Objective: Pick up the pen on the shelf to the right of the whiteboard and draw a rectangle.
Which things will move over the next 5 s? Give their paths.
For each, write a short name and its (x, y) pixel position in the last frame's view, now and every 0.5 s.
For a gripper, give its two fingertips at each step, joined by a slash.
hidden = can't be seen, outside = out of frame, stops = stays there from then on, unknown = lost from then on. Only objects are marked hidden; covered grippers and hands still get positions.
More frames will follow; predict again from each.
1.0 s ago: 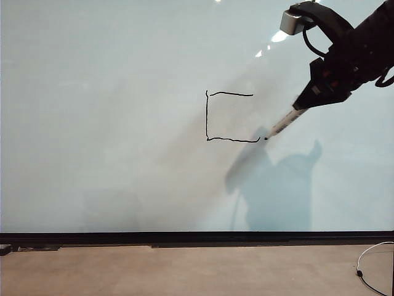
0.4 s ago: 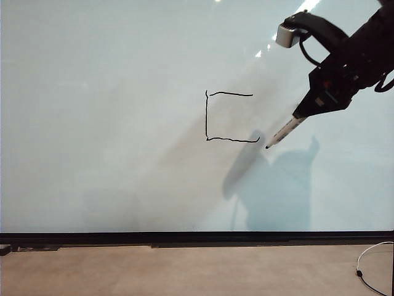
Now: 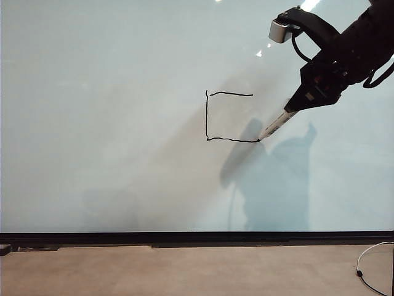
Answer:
white marker pen with black tip: (284, 118) (283, 118) (282, 116) (283, 109) (284, 98) (284, 93) (283, 88) (280, 81) (278, 74) (278, 66) (280, 62)
robot's right gripper: (286, 108)/(288, 106) (285, 109)/(287, 107) (284, 105)/(286, 103) (285, 95)/(287, 93) (286, 85)/(288, 83) (285, 82)/(287, 80) (282, 74)/(284, 72) (276, 66)/(278, 64) (276, 56)/(278, 54) (276, 48)/(278, 46) (273, 46)/(275, 44)

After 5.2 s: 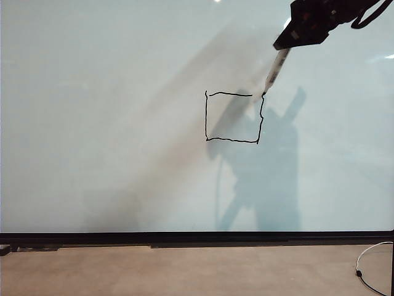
white marker pen with black tip: (280, 61) (299, 56) (345, 46) (384, 49) (393, 67) (393, 81) (393, 93) (393, 100) hidden hidden hidden
robot's right gripper: (275, 44)/(277, 42) (295, 38)/(297, 36) (347, 19)/(351, 18) (390, 25)/(393, 24) outside outside outside outside outside outside outside

